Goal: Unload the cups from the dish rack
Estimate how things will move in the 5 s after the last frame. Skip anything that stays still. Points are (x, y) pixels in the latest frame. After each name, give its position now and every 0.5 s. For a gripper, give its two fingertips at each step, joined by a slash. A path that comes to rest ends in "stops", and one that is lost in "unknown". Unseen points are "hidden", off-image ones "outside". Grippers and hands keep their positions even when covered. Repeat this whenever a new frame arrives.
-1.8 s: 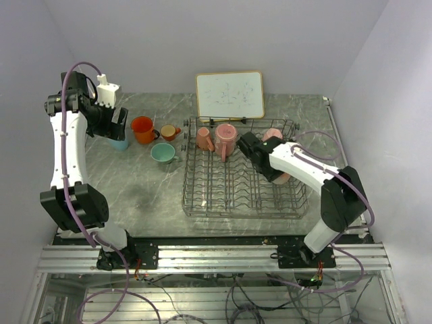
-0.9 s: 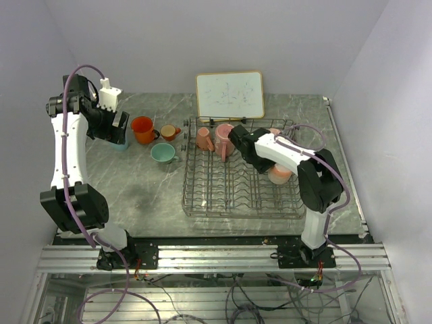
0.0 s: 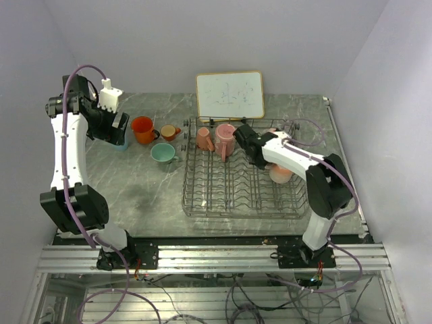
peach gradient mug: (279, 171) (279, 171) (279, 170) (282, 173) (281, 173) hidden hidden hidden (257, 153) (202, 155) (179, 155)
robot's left gripper: (103, 134)/(124, 142) (103, 135)/(124, 144) (104, 137)/(125, 145) (104, 137)/(125, 145) (106, 137)/(126, 145) (106, 134)/(127, 142) (106, 135)/(127, 143) (107, 135)/(128, 143) (116, 138)/(135, 150) (129, 146)/(143, 167) (138, 138)/(152, 162)
robot's right gripper: (261, 160)/(263, 163) (258, 148)/(271, 152) (256, 153)/(268, 155) (255, 170)/(265, 172) (258, 164)/(274, 169) (268, 179)/(282, 184) (272, 181)/(277, 183) (274, 178)/(277, 179) (260, 166)/(263, 167) (201, 171)/(203, 172) (177, 166)/(178, 168)

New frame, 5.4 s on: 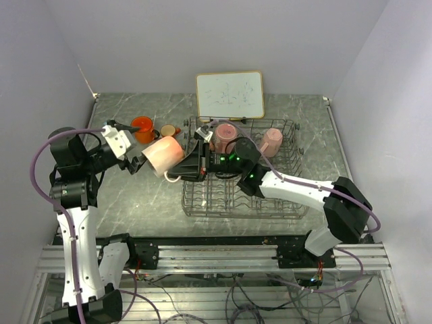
peach gradient mug: (164, 156) (153, 150) (138, 147) (128, 160) (135, 164) (139, 162) stops
robot's left gripper: (141, 129)/(154, 152) (148, 140)/(150, 142) (118, 138)/(120, 139) (117, 157)/(119, 158) (124, 160)/(126, 161) (130, 158)/(131, 159) (122, 141)/(134, 150) (114, 117)/(135, 131) (121, 130)/(141, 144) (119, 135)/(140, 149) (120, 136)/(139, 151)
robot's right gripper: (168, 172)/(168, 174) (161, 166)/(159, 173) (211, 137)/(216, 150) (246, 144)/(260, 157) (255, 148)/(270, 160) (259, 150)/(276, 163) (266, 146)/(285, 159) (258, 146)/(279, 156) (258, 149)/(275, 158) (260, 152)/(269, 156) (262, 152)/(265, 153)

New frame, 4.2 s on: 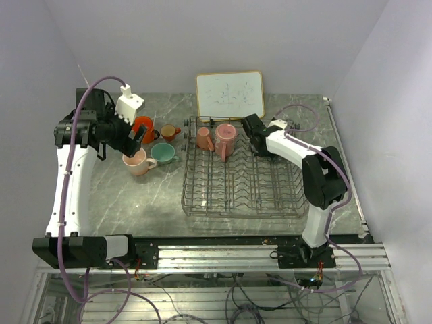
pale pink faceted mug: hidden hidden (268, 136) (247, 139) (209, 144) (175, 151) (169, 156) (165, 158) (157, 156) (146, 154) (145, 154)
robot's left gripper: (120, 133)/(141, 147) (119, 136)/(140, 151) (121, 135)/(140, 151) (131, 145)/(147, 164) (142, 137)/(156, 161) (144, 138)/(156, 164) (145, 148)/(156, 174) (142, 157)/(156, 180) (133, 146)/(153, 166) (131, 145)/(144, 155) (133, 147)/(136, 150)
robot's right gripper: (259, 152)/(273, 159) (262, 151)/(266, 153) (263, 149)/(266, 150) (255, 144)/(258, 146) (209, 155)/(210, 157) (175, 161)/(176, 163) (167, 163)/(167, 164) (159, 157)/(159, 159) (148, 157)/(148, 158) (141, 156)/(141, 157) (147, 150)/(146, 161)

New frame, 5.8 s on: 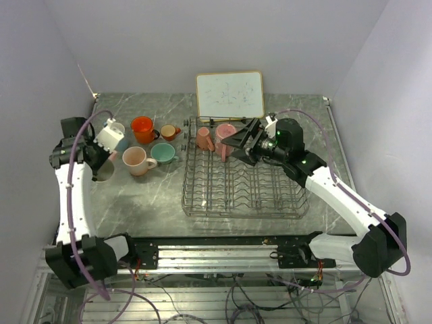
pink ghost-patterned mug: (225, 140) (225, 140) (225, 140) (225, 140) hidden hidden hidden (224, 140) (207, 146) (184, 150) (165, 153)
robot's left gripper: (92, 165)/(95, 167) (95, 168)/(97, 170) (101, 165)/(103, 166) (94, 159)/(107, 166) (82, 140)/(101, 151) (94, 139)/(113, 152) (103, 144)/(121, 157) (113, 142)/(130, 157) (137, 156)/(150, 176) (144, 148)/(156, 171) (141, 141)/(154, 161)
robot's right gripper: (223, 141)/(231, 153) (233, 143)/(245, 155) (238, 146)/(253, 156) (223, 143)/(241, 151) (217, 150)/(234, 152) (223, 155)/(228, 155) (226, 152)/(230, 152) (229, 150)/(232, 151) (209, 152)/(211, 153) (184, 161)/(186, 163) (168, 166)/(170, 168)

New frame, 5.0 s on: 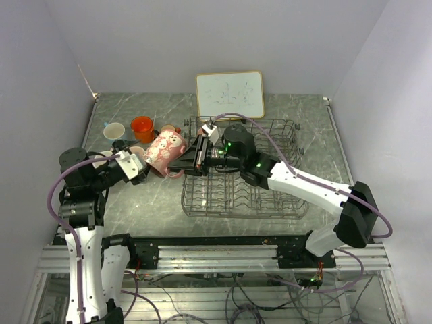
pink ghost-patterned mug: (165, 153) (157, 155) (152, 167) (148, 182) (155, 184) (160, 181) stops
robot's left gripper: (141, 141)/(154, 161) (145, 144)/(148, 149) (139, 152)/(141, 155) (137, 176)/(138, 178) (149, 175)/(151, 178) (155, 171)/(156, 174) (154, 164)/(160, 177) (145, 137)/(156, 158) (135, 147)/(148, 169) (132, 152)/(146, 175) (130, 149)/(144, 173)
robot's right gripper: (169, 166)/(171, 168) (159, 171)/(160, 174) (176, 156)/(181, 166) (210, 145)/(220, 156) (224, 147)/(236, 158) (227, 147)/(240, 158) (224, 144)/(241, 149) (211, 143)/(229, 141) (204, 150)/(216, 145) (209, 149)/(211, 148) (210, 141)/(212, 141)

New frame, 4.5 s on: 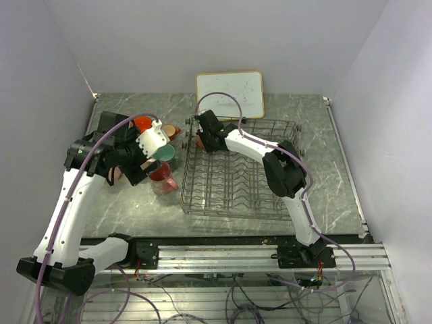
small salmon mug: (203, 140) (205, 132) (193, 140) (175, 162) (168, 163) (164, 167) (160, 168) (157, 167) (139, 176) (127, 182) (135, 190)
robot's left gripper: (132, 152)/(146, 175) (130, 149)/(144, 173) (141, 149)/(151, 175) (146, 147)/(155, 173) (146, 146)/(155, 171) (146, 153)/(152, 169) (149, 152)/(154, 165) (148, 153)/(150, 158) (133, 171)/(135, 175) (120, 177)/(122, 180) (130, 184)/(132, 187)
robot's right gripper: (209, 149)/(210, 148) (209, 141)/(212, 140) (191, 161)/(192, 161) (174, 179)/(175, 179) (170, 182)/(170, 182) (166, 186)/(166, 186) (155, 190)/(155, 191) (166, 176)/(167, 184) (214, 153)/(224, 161) (221, 161)/(234, 169) (230, 160)/(246, 168)

